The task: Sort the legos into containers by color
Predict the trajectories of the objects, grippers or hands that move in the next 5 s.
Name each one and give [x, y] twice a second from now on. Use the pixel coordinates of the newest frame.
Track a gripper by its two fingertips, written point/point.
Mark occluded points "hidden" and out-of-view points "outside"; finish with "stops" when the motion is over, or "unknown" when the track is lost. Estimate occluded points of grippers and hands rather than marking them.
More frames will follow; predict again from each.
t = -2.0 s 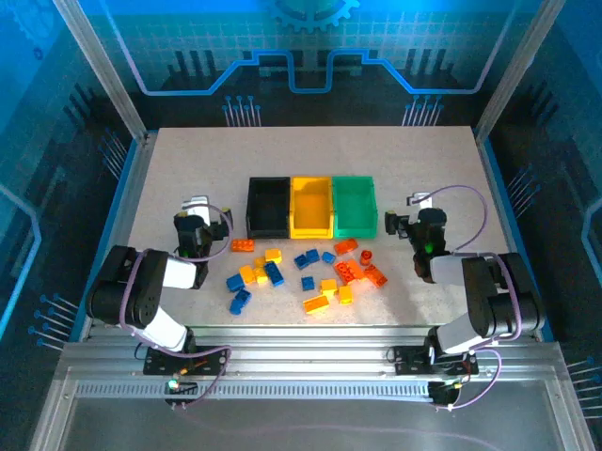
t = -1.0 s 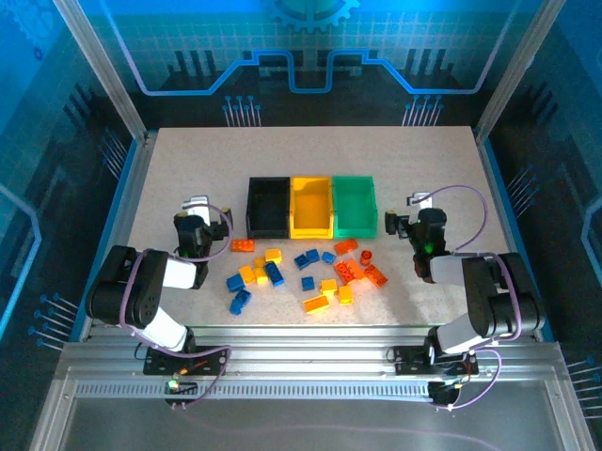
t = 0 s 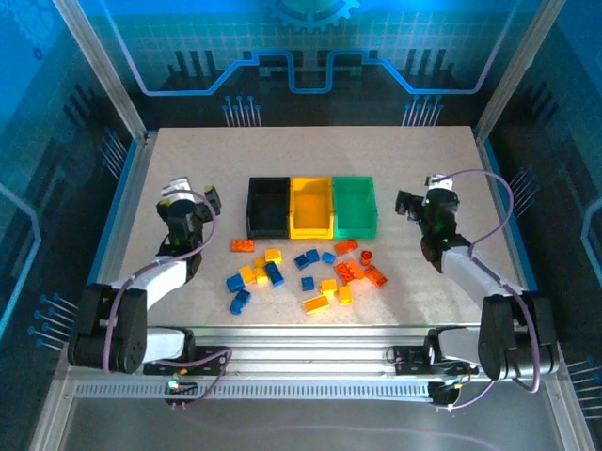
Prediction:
round orange lego: [366, 257] [366, 257] [366, 257] hidden hidden hidden hidden [347, 210] hidden hidden hidden
robot's left gripper: [172, 198]/[205, 189] [155, 214]/[172, 187] [197, 207]/[214, 183] [239, 238]/[261, 221] [241, 244]/[263, 226] [241, 244]/[263, 227] [237, 247]/[260, 229] [229, 252]/[255, 237] [232, 250]/[255, 240] [250, 263]/[275, 260] [270, 276]/[298, 273]
robot's right gripper: [407, 193]/[441, 199] [423, 199]/[452, 218] [377, 216]/[410, 222] [365, 257]/[389, 257] [359, 253]/[378, 256] [362, 252]/[373, 254] [360, 210]/[371, 211] [343, 193]/[357, 195] [340, 191]/[362, 194] [344, 221]/[367, 222] [350, 226]/[373, 228]

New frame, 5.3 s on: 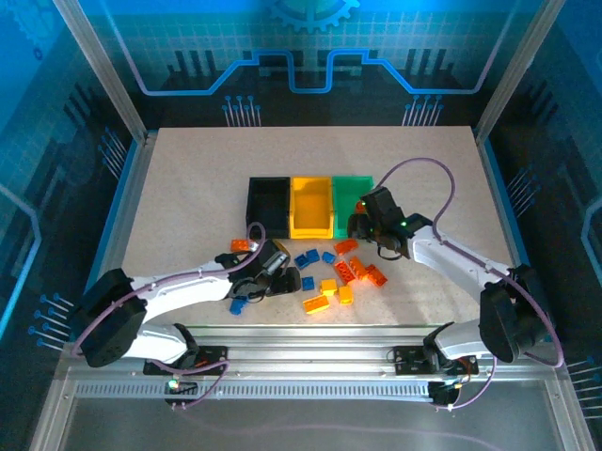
long blue lego brick: hidden hidden [278, 273] [294, 244] [310, 215] [313, 210] stops
long yellow lego brick: [316, 304] [316, 304] [316, 304] [316, 304] [316, 304] [316, 304] [316, 304] [311, 292] [304, 270] [297, 253] hidden
robot's left gripper: [267, 287]/[294, 283] [265, 272]/[287, 269] [272, 278]/[281, 278] [307, 206]/[316, 204] [304, 201]/[324, 199] [308, 245]/[340, 252] [302, 290]/[325, 307] [309, 292]/[327, 310] [309, 297]/[318, 307] [277, 232]/[288, 233] [260, 202]/[275, 197]
robot's right gripper: [355, 226]/[378, 228] [359, 224]/[382, 228] [362, 226]/[385, 230] [366, 227]/[389, 232] [368, 228]/[393, 234] [372, 238]/[398, 244] [373, 242]/[399, 248] stops

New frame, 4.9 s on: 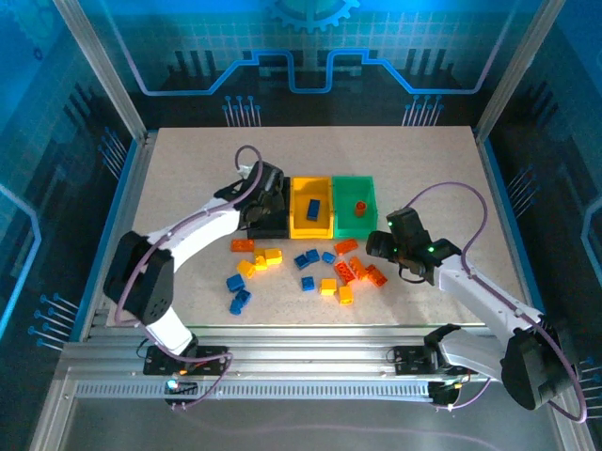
orange lego brick: [375, 275] [375, 275] [375, 275] [375, 275] [375, 275] [375, 276] hidden hidden hidden hidden [341, 200]
robot's left gripper: [262, 201]/[274, 197] [257, 204]/[287, 192] [259, 233]/[289, 223] [252, 243]/[281, 233] [249, 245]/[278, 234] [245, 249]/[274, 237] [243, 254]/[272, 242] [239, 263]/[267, 251] [234, 266]/[261, 253] stops
robot's right gripper: [375, 242]/[401, 249] [377, 249]/[404, 254] [372, 271]/[397, 272] [366, 269]/[388, 268] [369, 270]/[394, 269] [369, 280]/[389, 278] [375, 273]/[386, 272] [356, 217]/[367, 217] [345, 203]/[367, 203] [343, 237]/[369, 237] [335, 293]/[362, 288]

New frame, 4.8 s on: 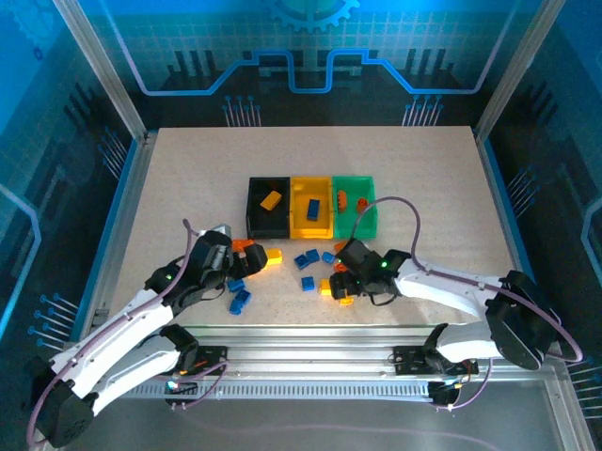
square yellow lego brick: [345, 295] hidden hidden hidden [268, 221] [268, 221] [268, 221] [268, 221] hidden [268, 221] hidden
square blue lego brick: [235, 283] [235, 283] [235, 283] [235, 283] [235, 283] hidden hidden hidden hidden [311, 215] hidden
robot's left gripper: [232, 265]/[261, 254] [232, 266]/[261, 255] [226, 267]/[255, 255] [221, 269]/[251, 256] [221, 271]/[251, 259] [224, 276]/[253, 268] [222, 286]/[246, 280] [226, 283]/[239, 280] [283, 230]/[298, 229] [304, 203]/[324, 202] [292, 226]/[326, 227]
robot's right gripper: [339, 287]/[369, 282] [340, 295]/[356, 292] [324, 269]/[335, 266] [265, 211]/[275, 208] [252, 197]/[275, 193] [278, 208]/[302, 203] [291, 217]/[316, 214] [295, 219]/[319, 216] [330, 230]/[355, 229] [350, 247]/[376, 248] [351, 248]/[378, 249]

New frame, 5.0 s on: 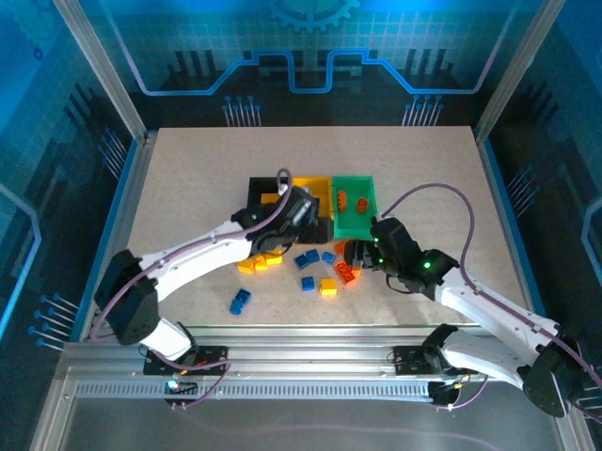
square blue lego brick: [308, 283] [308, 283] [308, 283] hidden hidden hidden [321, 210] stops
square yellow lego brick: [328, 287] [328, 287] [329, 287] [331, 288] [331, 288] [331, 288] [331, 288] [331, 288] hidden hidden [277, 205]
robot's left gripper: [292, 228]/[326, 228] [290, 268]/[315, 269] [298, 280]/[317, 281] [298, 280]/[308, 282] [307, 205]/[316, 204] [302, 203]/[333, 201] [313, 261]/[342, 273] [321, 284]/[341, 300] [329, 284]/[337, 292] [265, 222]/[276, 221] [257, 204]/[277, 197]
robot's right gripper: [351, 248]/[378, 249] [352, 249]/[380, 250] [355, 248]/[382, 249] [356, 248]/[384, 250] [358, 248]/[385, 251] [359, 248]/[388, 251] [365, 249]/[394, 254] stops

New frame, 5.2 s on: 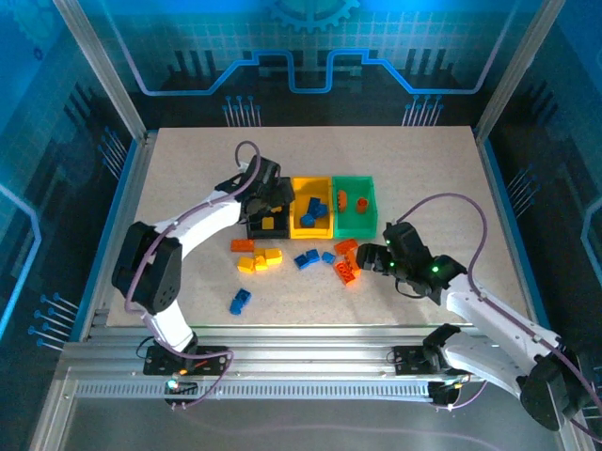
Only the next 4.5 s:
orange lego brick: [352, 263] [352, 263] [353, 263] hidden hidden [352, 203] stops
robot's left gripper: [256, 202]/[285, 192] [268, 232]/[298, 227] [247, 254]/[276, 247] [238, 258]/[268, 249] [229, 269]/[258, 257] [222, 276]/[252, 264] [215, 278]/[248, 267] [221, 302]/[250, 297] [234, 308]/[247, 307] [246, 305]/[254, 304]
robot's right gripper: [363, 253]/[389, 258] [350, 265]/[369, 266] [348, 259]/[359, 259] [356, 248]/[362, 248] [353, 193]/[359, 193] [341, 192]/[363, 194] [332, 205]/[357, 204] [339, 245]/[365, 244] [342, 243]/[368, 243] [348, 241]/[374, 241]

